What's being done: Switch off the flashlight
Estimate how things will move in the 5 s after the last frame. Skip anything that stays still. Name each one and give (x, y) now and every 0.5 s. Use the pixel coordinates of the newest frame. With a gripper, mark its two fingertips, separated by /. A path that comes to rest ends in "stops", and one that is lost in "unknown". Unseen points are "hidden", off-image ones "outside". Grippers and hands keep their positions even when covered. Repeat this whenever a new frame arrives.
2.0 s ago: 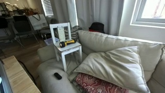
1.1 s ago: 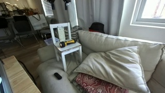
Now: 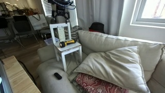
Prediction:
gripper: (66, 24)/(57, 23) (67, 30)/(58, 30) (67, 35)/(60, 34) (65, 37)/(63, 37) (64, 39)/(64, 39) (64, 40)/(64, 40) (65, 41)/(65, 41) stops

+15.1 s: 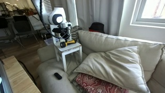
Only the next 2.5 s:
gripper: (67, 42)/(67, 42) (66, 41)/(66, 41) (67, 42)/(66, 41) (70, 41)/(66, 40) (69, 36)/(63, 36) (61, 31)/(54, 30)

